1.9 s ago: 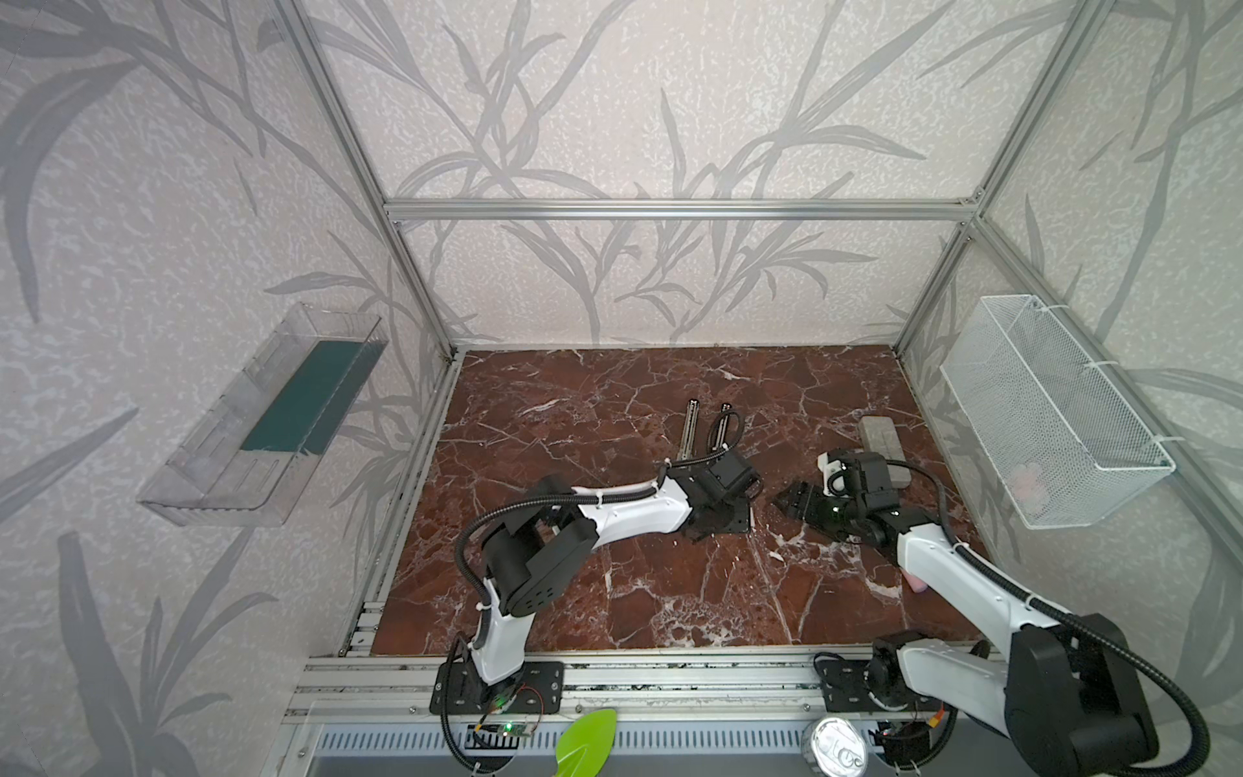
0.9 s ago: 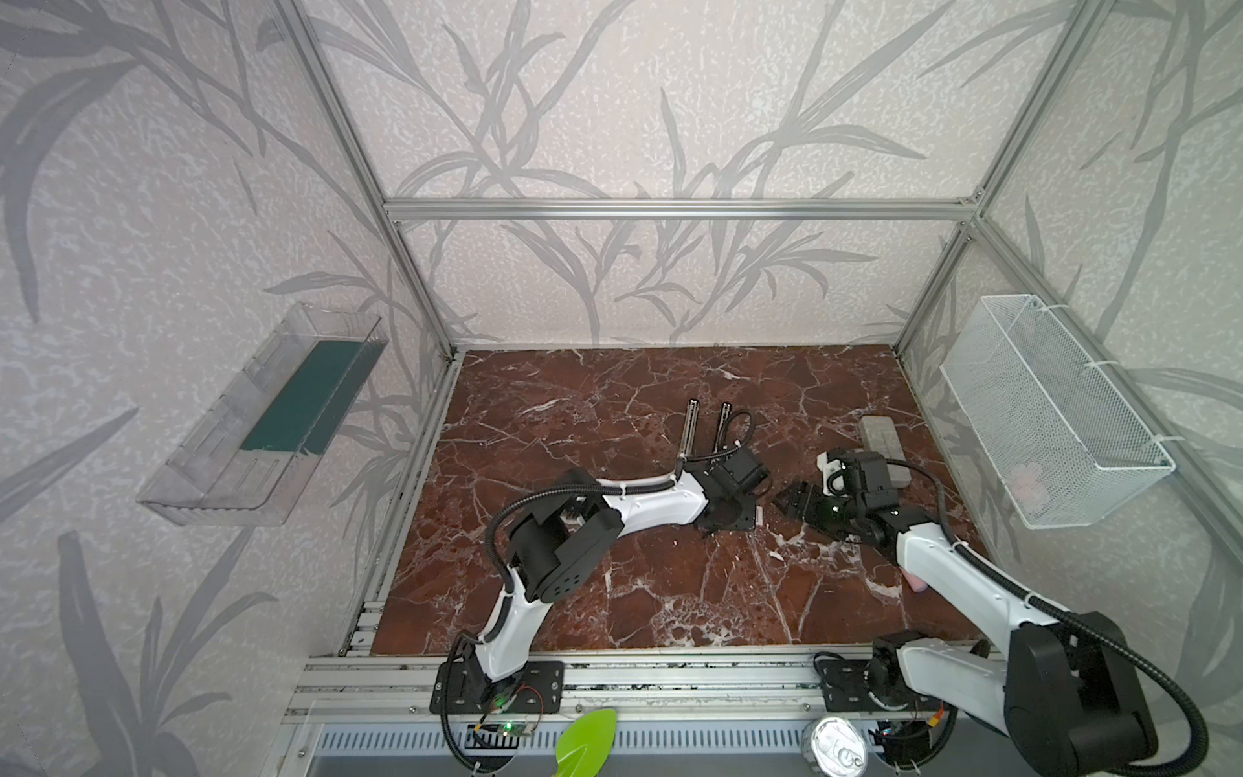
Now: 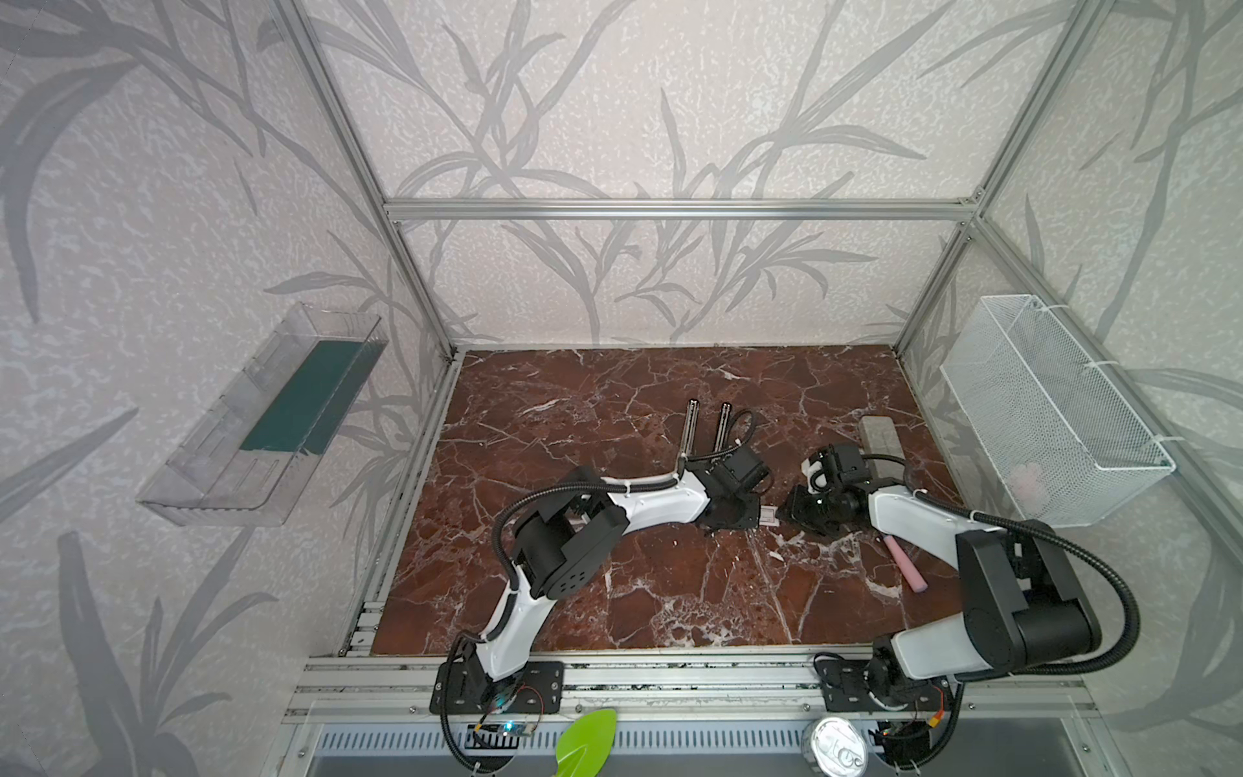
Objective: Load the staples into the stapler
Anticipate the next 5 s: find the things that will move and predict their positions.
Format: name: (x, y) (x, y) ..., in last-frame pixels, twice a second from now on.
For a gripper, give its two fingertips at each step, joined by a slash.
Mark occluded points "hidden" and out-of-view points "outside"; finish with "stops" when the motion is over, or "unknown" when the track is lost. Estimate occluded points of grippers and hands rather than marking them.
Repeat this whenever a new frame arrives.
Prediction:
robot's right gripper: (777, 515)/(790, 521) (779, 513)/(781, 514) (782, 514)/(782, 514) (792, 518)/(792, 518) (777, 512)/(787, 516) (779, 515)/(782, 516) (782, 515)/(788, 517) (772, 513)/(782, 517) (781, 513)/(783, 513) (798, 515)/(798, 515) (810, 516)/(810, 516)

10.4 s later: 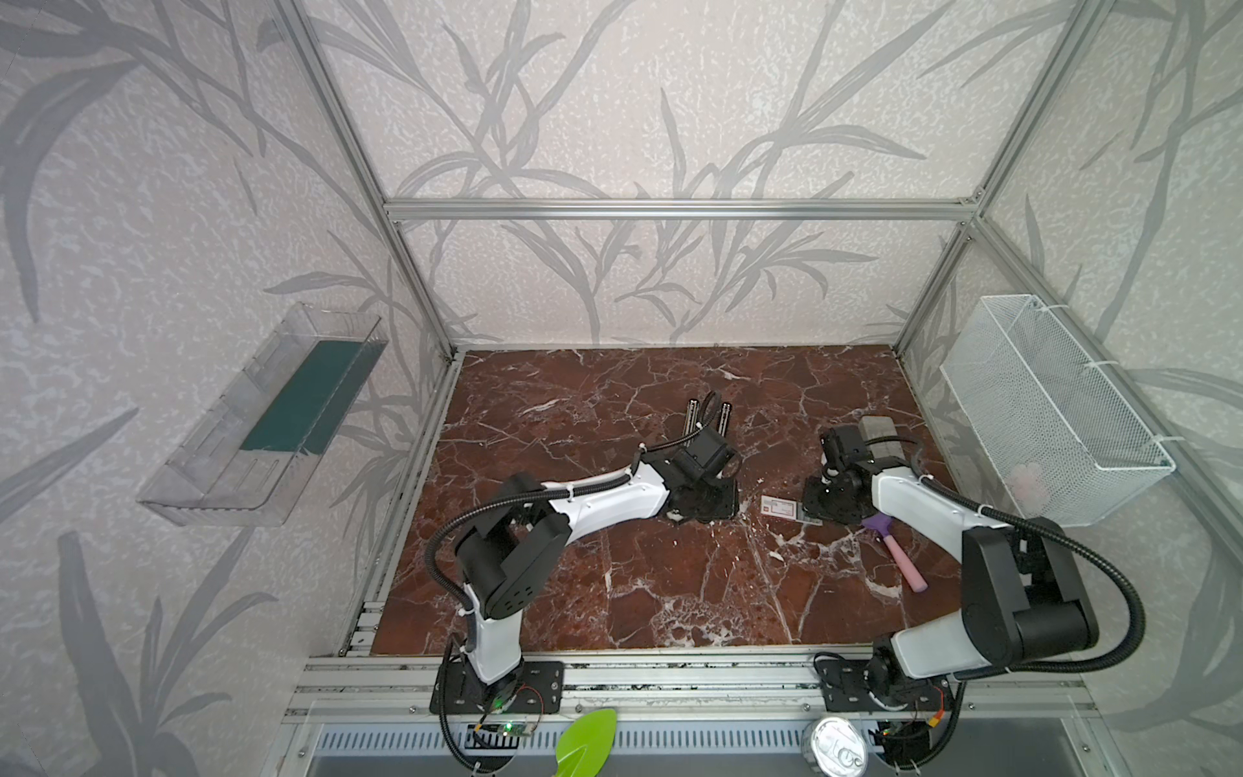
robot's left gripper: (726, 508)/(741, 508) (726, 508)/(741, 508) (727, 506)/(741, 506) (727, 506)/(741, 506) (728, 506)/(742, 506) (728, 506)/(742, 506) (729, 507)/(743, 507) (727, 499)/(742, 500) (706, 480)/(722, 480) stops

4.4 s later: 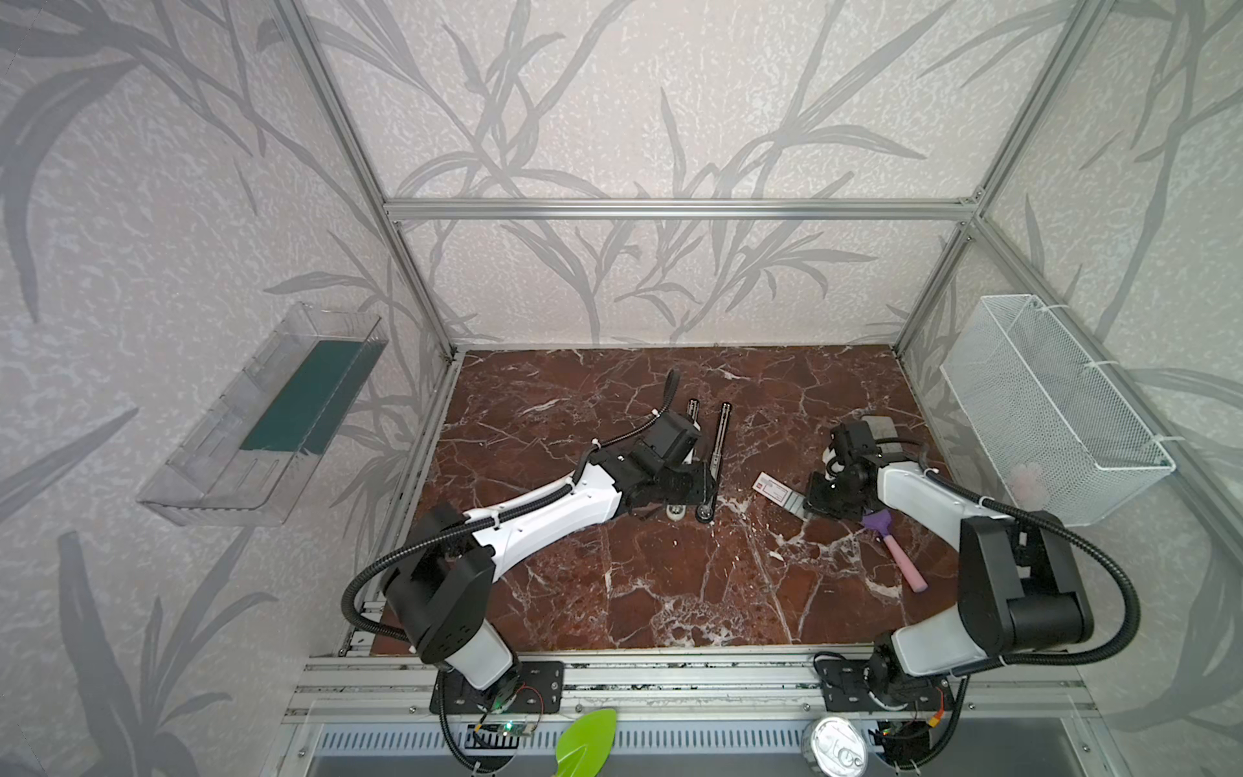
silver staple strip: (796, 505) (793, 512) (792, 513) (792, 513) (799, 513) (796, 497) (753, 475) (718, 455) (712, 456) stops
robot's left gripper: (702, 488)/(718, 487) (704, 488)/(720, 487) (706, 488)/(721, 487) (706, 487)/(722, 486) (706, 487)/(722, 486) (692, 477)/(720, 474) (679, 463)/(692, 460) (692, 449)/(697, 449) (700, 448)/(702, 448) stops
robot's right gripper: (810, 509)/(810, 509) (802, 516)/(804, 516) (805, 518)/(809, 519) (805, 520)/(808, 521) (809, 523)/(809, 523) (801, 502)/(801, 502) (743, 474)/(743, 474) (721, 460)/(721, 460) (712, 461)/(712, 461) stops

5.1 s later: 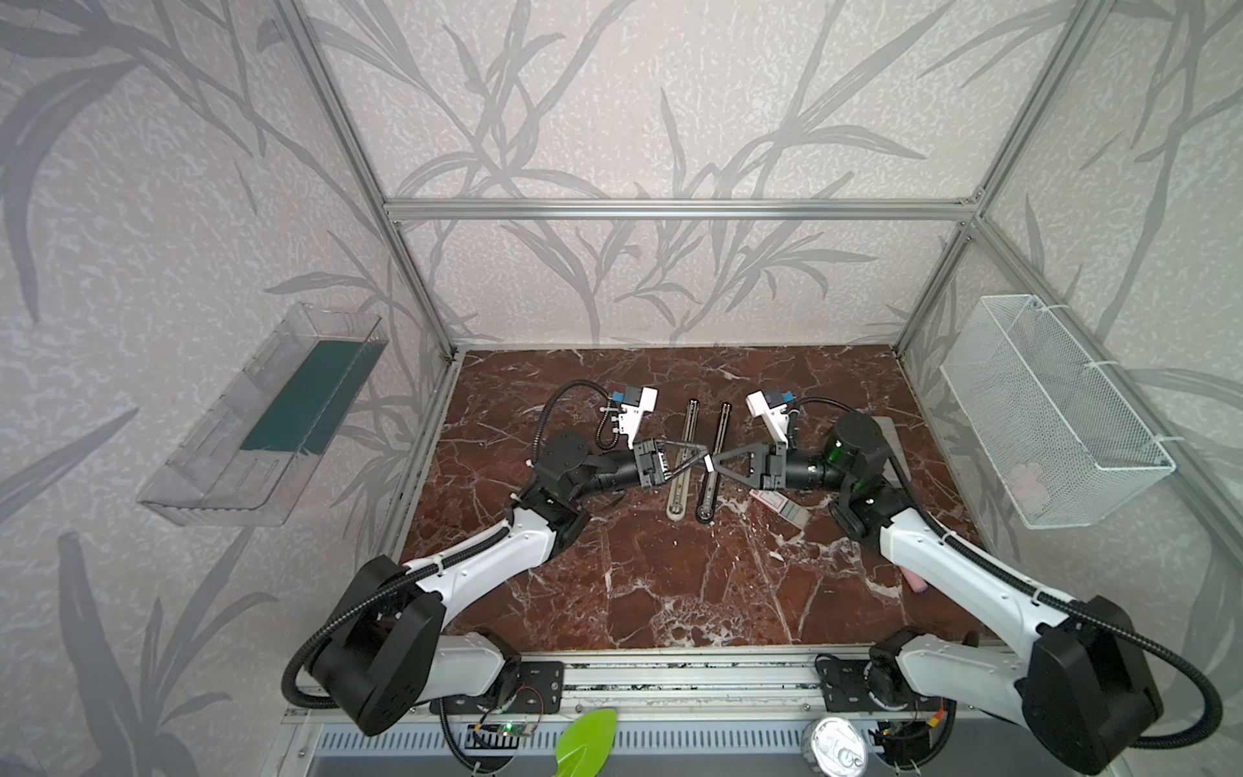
long beige stapler: (684, 460) (684, 460) (684, 460) (684, 460) (677, 462) (663, 467) stops
robot's left gripper: (706, 452)/(707, 452) (705, 454)/(706, 454) (693, 462)/(694, 462) (653, 488)/(656, 488) (640, 495)/(643, 495) (639, 492)/(642, 492) (634, 479)/(638, 478) (643, 465)/(647, 465) (666, 462)/(669, 462) stops
robot's right gripper: (709, 464)/(709, 464) (710, 465)/(710, 466) (722, 451)/(728, 455) (696, 441)/(709, 447) (675, 454)/(688, 459) (655, 462)/(666, 466) (665, 468)/(679, 472) (708, 497)/(722, 497) (712, 516)/(726, 509) (713, 521)/(727, 514) (719, 523)/(734, 515)

